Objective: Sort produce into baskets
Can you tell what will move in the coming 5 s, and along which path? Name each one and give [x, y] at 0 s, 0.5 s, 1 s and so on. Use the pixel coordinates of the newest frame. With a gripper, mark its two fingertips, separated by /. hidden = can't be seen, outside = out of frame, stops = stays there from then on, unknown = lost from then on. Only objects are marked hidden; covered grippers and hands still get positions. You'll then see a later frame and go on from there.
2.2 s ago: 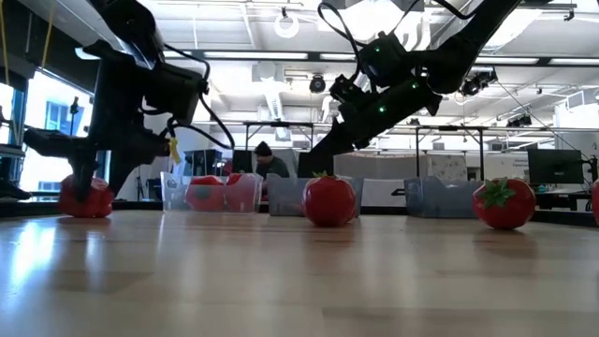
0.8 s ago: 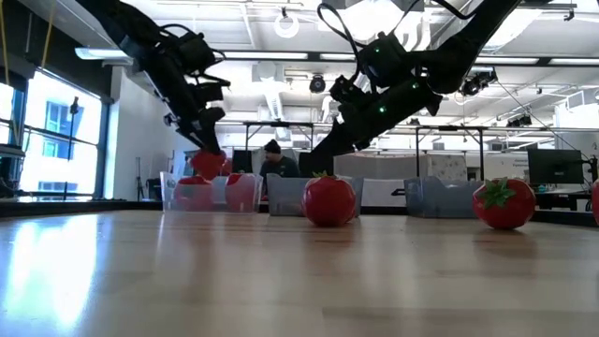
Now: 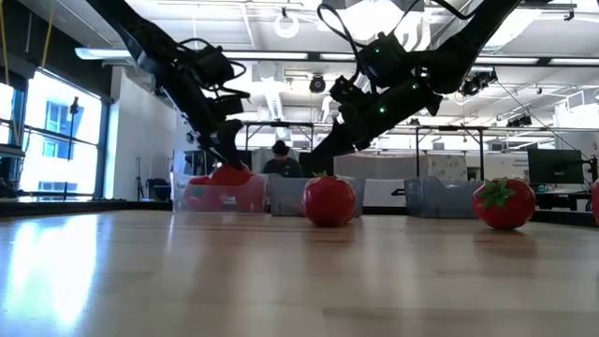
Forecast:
red bell pepper: [230, 181] [235, 182] [230, 185] [230, 187] [235, 188] [240, 189] [244, 192] [245, 196] [246, 197] [253, 196] [255, 195]
red bell pepper: [203, 194] [209, 194] [206, 194] [205, 194] [208, 194] [212, 194] stops
red bell pepper: [250, 193] [256, 193] [254, 192] [254, 192] [258, 192] [261, 192] stops
clear plastic basket: [220, 193] [225, 193] [223, 193] [223, 193] [227, 193] [230, 193] stops
grey plastic basket: [316, 197] [322, 197] [322, 197] [323, 197] [325, 197] [328, 197] [329, 197] stops
robot's left gripper: [232, 166]/[238, 167] [236, 166]/[245, 168] [224, 168]/[228, 173] [212, 177]/[212, 178] [209, 184]/[209, 184] [224, 185]/[224, 185] [230, 169]/[230, 169] [228, 177]/[228, 177] [235, 188]/[235, 188] [241, 186]/[241, 186] [218, 184]/[218, 184]

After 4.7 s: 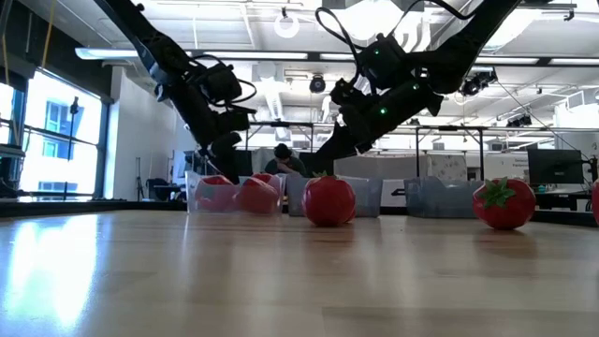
red bell pepper: hidden hidden hidden hidden hidden hidden [337, 202] [315, 193] [266, 176] [217, 158] [218, 173]
robot's left gripper: [238, 182]/[238, 182] [208, 185]/[208, 185] [207, 185]/[207, 185] [217, 167]/[217, 167] [233, 141]/[233, 141] [219, 136]/[219, 136] [217, 140]/[217, 140] [220, 140]/[220, 140] [204, 127]/[204, 127] [192, 116]/[192, 116] [190, 117]/[190, 117]
robot's right gripper: [312, 162]/[312, 162] [312, 162]/[312, 162] [313, 163]/[313, 163] [323, 171]/[332, 174] [325, 165]/[347, 175] [319, 173]/[344, 180] [316, 196]/[342, 199] [307, 188]/[321, 190] [244, 123]/[255, 125] [206, 143]/[218, 142] [207, 169]/[222, 166]

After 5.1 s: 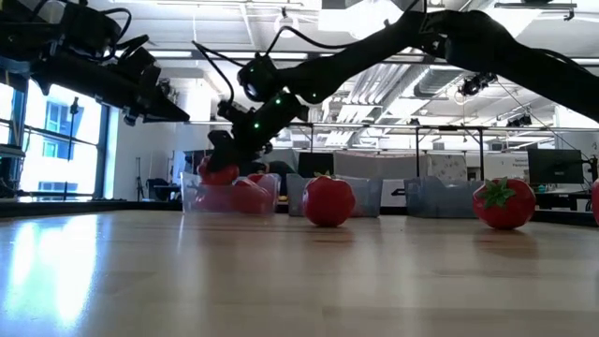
red bell pepper: [250, 196] [244, 196] [242, 196] [240, 196] [238, 197] [234, 197] [231, 197] stops
red bell pepper: [218, 173] [218, 174] [215, 175] [213, 175] [211, 176] [206, 176] [201, 175] stops
red bell pepper: [213, 195] [210, 195] [208, 195] [206, 195] [204, 195] [200, 195] [195, 195] stops
red bell pepper: [260, 191] [256, 191] [253, 191] [251, 191] [249, 191] [246, 191] [243, 190] stops
clear plastic basket: [230, 193] [226, 193] [223, 193] [221, 193] [219, 193] [215, 193] [211, 193] stops
robot's left gripper: [190, 118]/[190, 118] [189, 118]/[189, 118] [189, 120]/[189, 120] [189, 120]/[189, 120] [188, 121]/[188, 121] [186, 128]/[186, 128] [185, 138]/[185, 138] [191, 146]/[191, 146] [191, 182]/[191, 182] [201, 196]/[201, 196] [203, 194]/[203, 194]
robot's right gripper: [206, 170]/[222, 167] [204, 168]/[223, 165] [215, 147]/[228, 143] [215, 159]/[217, 159] [218, 158]/[218, 158] [214, 167]/[214, 167] [233, 169]/[233, 169] [230, 147]/[230, 147] [221, 134]/[221, 134] [227, 143]/[227, 143] [261, 139]/[261, 139]

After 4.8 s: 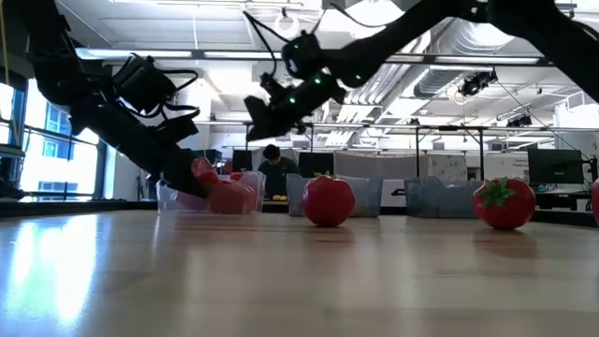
red tomato: [328, 200] [328, 200] [328, 200] [328, 200] [328, 200] [328, 200] [328, 200] [328, 199] [344, 183] [408, 148] [424, 177]
robot's left gripper: [206, 196]/[206, 196] [202, 192]/[202, 192] [211, 193]/[211, 193] [206, 190]/[206, 190] [213, 185]/[213, 185] [224, 164]/[224, 164] stops
robot's right gripper: [245, 135]/[245, 135] [285, 131]/[285, 131] [297, 129]/[297, 129] [300, 127]/[300, 127] [320, 122]/[320, 122] [330, 122]/[329, 129] [324, 168]/[329, 176] [325, 193]/[327, 203] [325, 173]/[330, 181] [404, 140]/[415, 140] [422, 178]/[434, 175]

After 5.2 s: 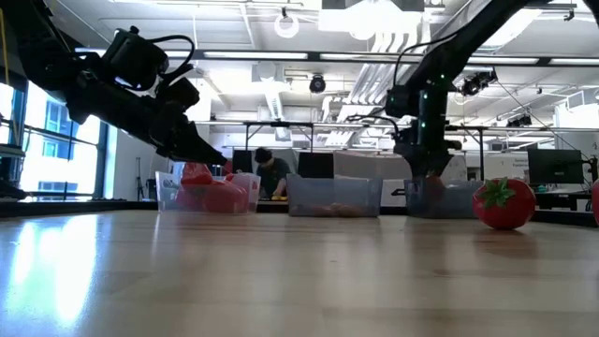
red tomato: [504, 203] [504, 203] [504, 203] [504, 203] [504, 203] [492, 191] [472, 170] [452, 149] [454, 157] [462, 177] [465, 191]
robot's right gripper: [420, 187]/[432, 184] [418, 196]/[432, 192] [414, 196]/[430, 189] [415, 158]/[428, 154] [464, 149]/[468, 153] [488, 169]/[499, 171] [503, 203]/[508, 198] [454, 155]/[461, 155] [459, 155]/[472, 151] [456, 173]/[469, 170] [459, 189]/[472, 183]

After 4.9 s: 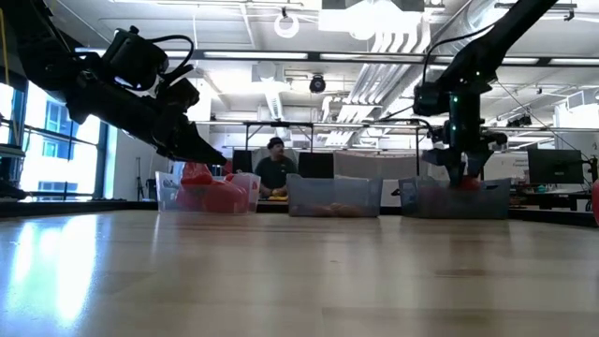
red tomato: [597, 203] [597, 203] [597, 203] [597, 203] [597, 203] [597, 203] [597, 203] [592, 190] [529, 150] [468, 145] [442, 175]
robot's right gripper: [458, 186]/[471, 181] [455, 190]/[476, 181] [434, 159]/[445, 153] [421, 130]/[423, 130] [527, 97]/[526, 120] outside outside outside [519, 139]/[509, 139] [455, 138]/[469, 134] [429, 176]/[444, 174]

